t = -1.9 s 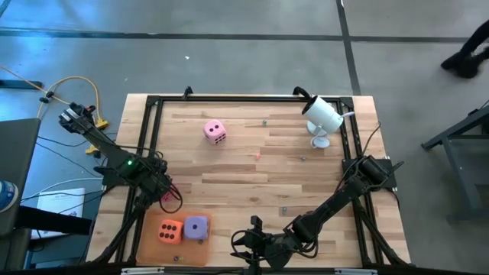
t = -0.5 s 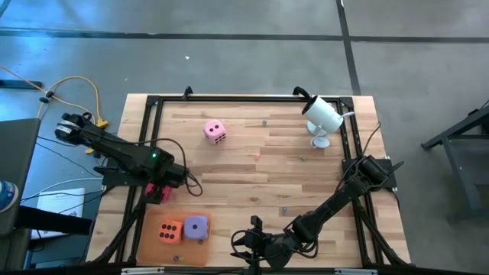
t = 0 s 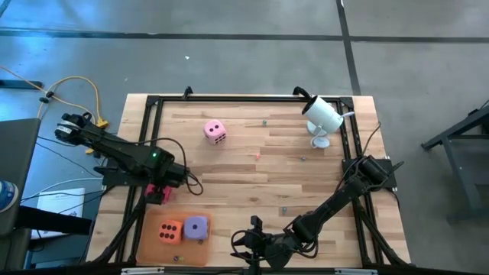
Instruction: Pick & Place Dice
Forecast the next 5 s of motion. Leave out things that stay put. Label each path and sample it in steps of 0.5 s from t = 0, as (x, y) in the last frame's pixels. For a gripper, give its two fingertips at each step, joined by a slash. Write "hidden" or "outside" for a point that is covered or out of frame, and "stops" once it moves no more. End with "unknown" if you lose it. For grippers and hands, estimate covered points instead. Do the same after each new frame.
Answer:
robot's left gripper: (162, 186)/(157, 202) (167, 189)/(160, 204) (167, 188)/(162, 201) (172, 177)/(172, 190) (169, 166)/(173, 187) (155, 162)/(167, 178) (149, 166)/(162, 181) (148, 172)/(160, 187) (153, 171)/(165, 185) stops

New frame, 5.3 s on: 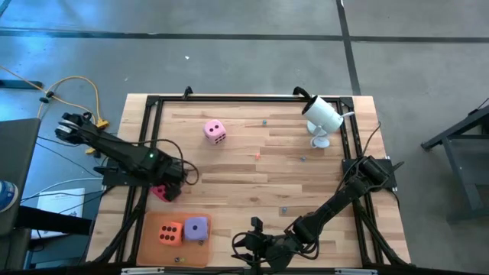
large hot pink die: (164, 189) (165, 189) (168, 187) (176, 186) (174, 191) (171, 196) (169, 198) (164, 206) (152, 232) (153, 245) (154, 256)
robot's left gripper: (160, 178)/(171, 193) (161, 180)/(172, 195) (163, 181)/(173, 196) (180, 184)/(188, 198) (178, 188)/(184, 202) (179, 190)/(182, 204) (182, 193)/(183, 207) (184, 192)/(184, 209) (159, 227)/(155, 247) (167, 247)/(160, 268) (170, 254)/(161, 273)

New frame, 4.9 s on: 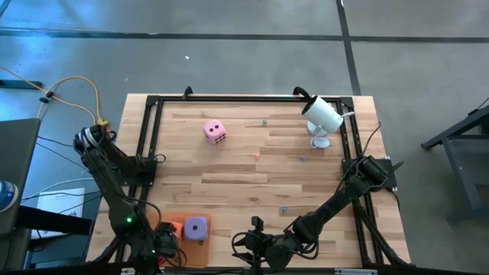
large hot pink die: (154, 256) hidden hidden hidden hidden (173, 241) (174, 239) (176, 238) (178, 235) (182, 232) (185, 230)
orange tray: (174, 239) (174, 238) (174, 233) (177, 228) (178, 227) (178, 226) (178, 226) (178, 225) (178, 223) (179, 219) (180, 218)
large orange die: (171, 232) (171, 227) (172, 219) (176, 215) (177, 214) (178, 213) (179, 213) (178, 212) (178, 210) stops
large purple die: (196, 228) (196, 227) (196, 222) (199, 217) (199, 216) (200, 215) (200, 214) (200, 213) (200, 211) (201, 207) (202, 206)
tiny dark die: (201, 243) (201, 241) (200, 236) (202, 232) (203, 231) (203, 230) (203, 229) (203, 228) (203, 227) (204, 223) (205, 222)
robot's left gripper: (170, 253)/(161, 273) (170, 244)/(164, 264) (171, 236)/(169, 257) (177, 232)/(173, 253) (187, 236)/(181, 257) (188, 233)/(183, 255) (188, 231)/(185, 254) (191, 228)/(189, 250) (188, 223)/(188, 245) (192, 222)/(192, 242) (193, 218)/(194, 239)
robot's right gripper: (232, 255)/(233, 247) (232, 255)/(233, 247) (232, 255)/(233, 247) (232, 255)/(233, 247) (232, 255)/(233, 247) (233, 254)/(233, 246) (232, 254)/(233, 246) (231, 251)/(232, 243) (228, 245)/(229, 237) (226, 246)/(227, 238) (205, 240)/(204, 232)

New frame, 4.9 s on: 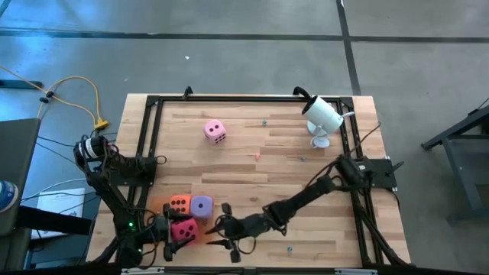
robot's left gripper: (193, 218)/(194, 238) (195, 217)/(197, 237) (198, 213)/(201, 234) (205, 216)/(207, 237) (201, 221)/(202, 243) (193, 228)/(188, 253) (189, 234)/(182, 259) (195, 245)/(184, 269) stops
robot's right gripper: (206, 243)/(205, 235) (201, 236)/(200, 231) (200, 227)/(200, 227) (201, 231)/(201, 231) (197, 229)/(197, 229) (217, 211)/(217, 210) (265, 230)/(270, 223) (287, 218)/(292, 215) (284, 212)/(289, 209) (283, 212)/(288, 208) (280, 211)/(285, 207)

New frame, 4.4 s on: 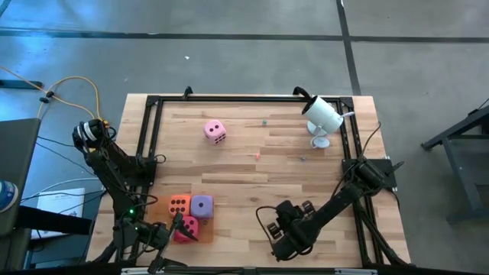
robot's right gripper: (282, 212)/(288, 208) (281, 211)/(286, 207) (274, 217)/(279, 213) (268, 215)/(272, 210) (264, 218)/(271, 210) (258, 225)/(272, 210) (257, 224)/(271, 210) (268, 214)/(285, 204) (265, 217)/(281, 206) (275, 214)/(292, 206) (278, 212)/(290, 206)

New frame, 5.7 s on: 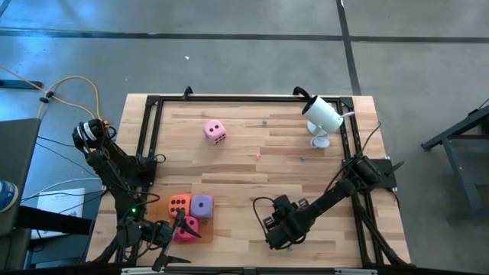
robot's left gripper: (200, 239)/(191, 263) (200, 239)/(191, 263) (200, 239)/(191, 263) (200, 239)/(191, 263) (200, 240)/(190, 264) (200, 240)/(190, 264) (200, 240)/(190, 264) (200, 239)/(190, 263) (201, 241)/(191, 265) (203, 230)/(198, 254) (200, 223)/(197, 248)
robot's right gripper: (280, 209)/(287, 206) (281, 209)/(283, 208) (254, 223)/(255, 221) (226, 226)/(226, 224) (208, 236)/(208, 234) (204, 234)/(205, 227) (203, 238)/(204, 223) (224, 231)/(228, 218) (231, 230)/(236, 217) stops

